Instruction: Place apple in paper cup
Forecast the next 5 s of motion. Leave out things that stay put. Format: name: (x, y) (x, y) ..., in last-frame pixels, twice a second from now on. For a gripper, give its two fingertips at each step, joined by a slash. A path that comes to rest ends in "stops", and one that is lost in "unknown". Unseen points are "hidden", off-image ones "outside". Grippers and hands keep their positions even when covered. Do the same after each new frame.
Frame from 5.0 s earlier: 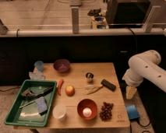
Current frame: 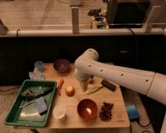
robot's right gripper: (83, 90)/(72, 75) (79, 89)/(68, 75) (78, 89)/(67, 75) (76, 89)/(64, 76) (74, 89)/(62, 77) (73, 91)/(61, 79) (73, 92)/(60, 82) (73, 94)/(60, 84) (72, 94)/(59, 85) (72, 95)/(58, 86) (71, 96)/(58, 87)

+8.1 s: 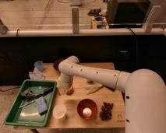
red-yellow apple: (69, 90) (69, 90) (68, 90) (68, 90) (68, 90) (69, 90) (70, 89) (68, 88) (64, 93) (61, 98) (58, 104)
robot's right gripper: (63, 95)/(59, 93) (72, 93)/(60, 85) (73, 92)/(60, 83) (72, 91)/(59, 82) (71, 91)/(59, 84) (70, 93)/(61, 87) (71, 92)/(63, 87) (71, 90)/(62, 87) (69, 93)/(59, 90) (64, 102)/(53, 100) (65, 106)/(48, 104)

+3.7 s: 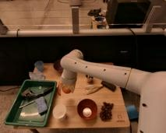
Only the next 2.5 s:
red-yellow apple: (67, 89) (63, 95) (60, 99) (56, 109) (58, 111) (59, 111)
robot's right gripper: (70, 91)/(60, 88) (67, 97)/(56, 95) (64, 103)/(53, 101) (66, 111)/(44, 109) (65, 116)/(41, 114) (65, 113)/(43, 109)

